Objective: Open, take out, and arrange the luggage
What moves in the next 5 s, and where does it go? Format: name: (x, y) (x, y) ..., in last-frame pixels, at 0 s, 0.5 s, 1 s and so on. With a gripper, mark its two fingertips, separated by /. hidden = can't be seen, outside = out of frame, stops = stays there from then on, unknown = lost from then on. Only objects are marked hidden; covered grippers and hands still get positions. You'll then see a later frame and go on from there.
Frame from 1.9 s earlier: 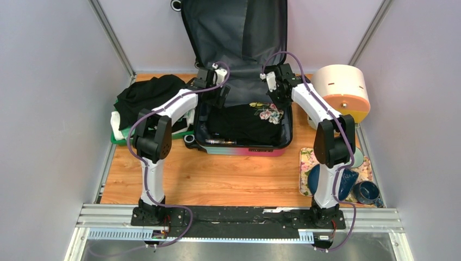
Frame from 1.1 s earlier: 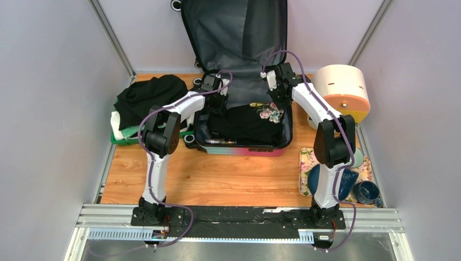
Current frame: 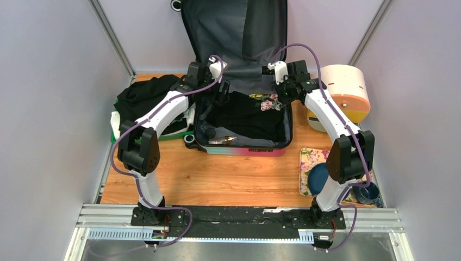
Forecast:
black floral T-shirt: (247, 116) (247, 115) (247, 116) (247, 117) (247, 116) (238, 87) (215, 78) (186, 80) (163, 77) (150, 81) (149, 92)
robot's left gripper: (216, 92)/(228, 99) (210, 73)/(222, 79) (221, 95)/(231, 101) (220, 101)/(230, 106) (227, 102)/(227, 102) (215, 69)/(215, 69) (184, 57)/(184, 57) (143, 56)/(143, 56) (96, 25)/(96, 25) (86, 31)/(86, 31) (100, 70)/(100, 70)
robot's right gripper: (280, 100)/(280, 100) (281, 102)/(281, 102) (282, 103)/(282, 103) (282, 104)/(282, 104) (281, 103)/(281, 103) (277, 73)/(277, 73) (254, 46)/(254, 46) (217, 49)/(217, 49) (205, 36)/(205, 36) (182, 44)/(182, 44) (177, 67)/(177, 67)

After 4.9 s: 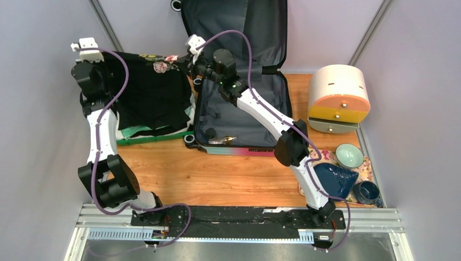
black floral T-shirt: (149, 90) (150, 103) (151, 106) (151, 106) (151, 106) (147, 103) (144, 100) (146, 100) (144, 102) stops
rounded cream drawer cabinet: (338, 97) (338, 97) (338, 97) (338, 97) (338, 97) (338, 97) (338, 97) (338, 97) (338, 97) (331, 85) (328, 77)
grey drawer: (333, 126) (333, 126) (333, 126) (333, 126) (333, 126) (333, 126) (333, 126) (333, 126) (333, 126) (327, 112) (322, 104)
yellow drawer: (339, 115) (339, 115) (339, 115) (339, 115) (339, 115) (339, 115) (339, 115) (339, 115) (339, 115) (332, 100) (327, 92)
robot's left gripper: (97, 59)/(97, 59) (114, 121)/(119, 121) (117, 117)/(133, 119) (151, 94)/(165, 100) (167, 98)/(178, 101) (163, 119)/(175, 121) (151, 113)/(163, 115) (141, 75)/(157, 83) (173, 87)/(186, 96) (180, 87)/(192, 95) (180, 88)/(193, 96)
robot's right gripper: (177, 61)/(177, 61) (183, 106)/(183, 104) (194, 123)/(192, 105) (241, 80)/(250, 64) (280, 99)/(295, 92) (279, 102)/(293, 97) (279, 99)/(293, 94) (292, 97)/(307, 92) (327, 112)/(344, 114) (318, 103)/(333, 103) (305, 94)/(322, 93)

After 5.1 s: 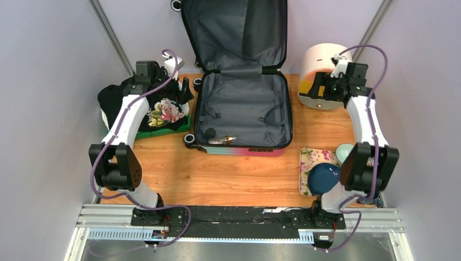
small round black jar: (210, 133) (210, 133) (210, 133) (210, 133) (210, 133) (210, 133) (210, 133) (210, 133) (219, 123) (228, 112) (238, 107)
robot's left gripper: (181, 89)/(194, 97) (182, 81)/(195, 88) (191, 86)/(201, 91) (192, 86)/(202, 91) (192, 85)/(202, 90) (196, 87)/(205, 93) (215, 95)/(220, 109) (212, 121)/(213, 135) (210, 126)/(211, 138) (218, 115)/(219, 124) (236, 107)/(242, 111)
robot's right gripper: (309, 93)/(327, 94) (318, 105)/(329, 111) (318, 109)/(324, 115) (319, 103)/(323, 106) (319, 104)/(321, 106) (317, 111)/(319, 113) (311, 116)/(320, 125) (313, 111)/(323, 120) (313, 110)/(324, 119) (313, 109)/(325, 118) (312, 108)/(324, 115)

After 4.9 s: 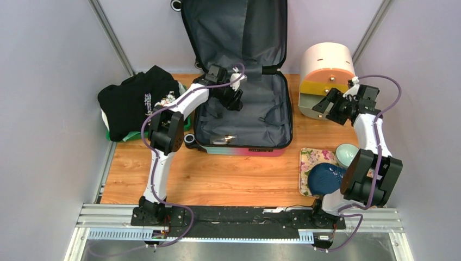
small round black jar: (237, 106) (245, 111) (250, 110) (251, 113) (254, 116) (258, 113) (263, 111) (266, 109) hidden hidden (321, 105)
robot's left gripper: (235, 105)/(240, 110) (244, 113)/(250, 113) (249, 111)/(252, 111) (252, 115)/(254, 116) (253, 120)/(254, 121) (253, 123)/(254, 125) (252, 123)/(253, 126) (238, 102)/(242, 105) (238, 101)/(243, 105) (233, 103)/(239, 108) (232, 102)/(238, 108)
robot's right gripper: (312, 108)/(325, 115) (288, 105)/(301, 100) (260, 114)/(265, 97) (258, 122)/(259, 104) (253, 126)/(252, 108) (251, 129)/(250, 113) (251, 128)/(250, 118) (283, 104)/(289, 96) (323, 96)/(333, 97) (321, 99)/(330, 100) (318, 98)/(332, 101)

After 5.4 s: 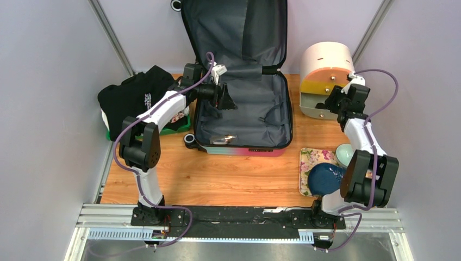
clear bottle with gold cap: (223, 140) (223, 140) (223, 140) (223, 140) (223, 140) (223, 140) (223, 140) (223, 140) (222, 139) (224, 134) (228, 119)
robot's left gripper: (232, 103)/(238, 108) (231, 101)/(238, 107) (228, 103)/(235, 108) (227, 103)/(234, 108) (228, 102)/(234, 108) (228, 103)/(234, 108) (229, 105)/(235, 113) (232, 127)/(234, 139) (226, 137)/(227, 147) (228, 134)/(230, 139) (234, 115)/(236, 120)
robot's right gripper: (325, 101)/(334, 104) (321, 118)/(322, 118) (320, 101)/(323, 103) (320, 97)/(326, 99) (321, 89)/(329, 94) (324, 88)/(328, 90) (324, 97)/(326, 98) (319, 104)/(328, 109) (320, 106)/(331, 111) (321, 104)/(333, 109) (313, 104)/(326, 107)

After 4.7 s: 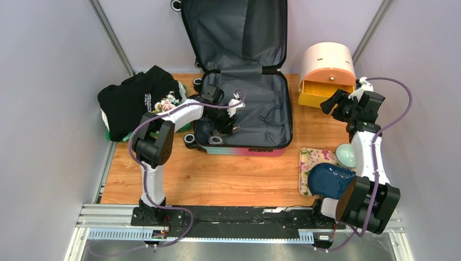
clear bottle with gold cap: (225, 131) (230, 110) (233, 95) (233, 86) (235, 81) (253, 80) (283, 81) (307, 84) (322, 86) (324, 86) hidden
robot's left gripper: (230, 129)/(232, 134) (236, 106)/(240, 110) (237, 87)/(242, 87) (234, 81)/(238, 80) (238, 78)/(242, 77) (235, 80)/(242, 77) (223, 90)/(232, 90) stops
robot's right gripper: (321, 104)/(333, 109) (304, 101)/(316, 103) (265, 95)/(275, 97) (233, 88)/(243, 88) (231, 90)/(240, 89) (240, 90)/(245, 89) (305, 86)/(311, 81) (321, 102)/(326, 95) (327, 96)/(331, 89) (329, 97)/(335, 85) (329, 94)/(339, 88)

